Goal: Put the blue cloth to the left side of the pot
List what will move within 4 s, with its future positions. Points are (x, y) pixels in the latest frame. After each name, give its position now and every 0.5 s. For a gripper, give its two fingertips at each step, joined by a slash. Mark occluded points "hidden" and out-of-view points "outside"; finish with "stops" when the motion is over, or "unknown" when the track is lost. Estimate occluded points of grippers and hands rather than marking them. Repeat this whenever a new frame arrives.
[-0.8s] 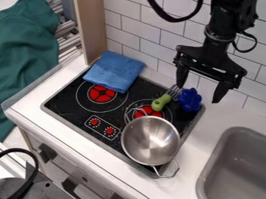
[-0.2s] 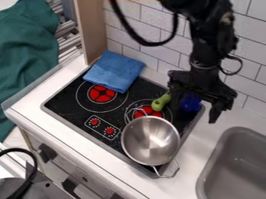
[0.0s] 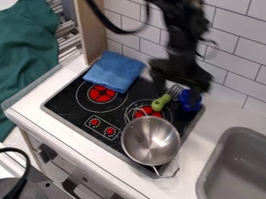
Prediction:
blue cloth: (114, 71) (114, 71) (114, 71) (114, 72) (114, 72) (97, 92) (91, 99) (98, 100) (118, 101)
black robot gripper: (159, 94)/(193, 108) (134, 57)/(161, 68) (115, 59)/(137, 69) (108, 70)/(129, 80) (108, 73)/(128, 82) (91, 91)/(111, 103) (81, 93)/(103, 106) (81, 86)/(104, 98) (90, 76)/(114, 86)

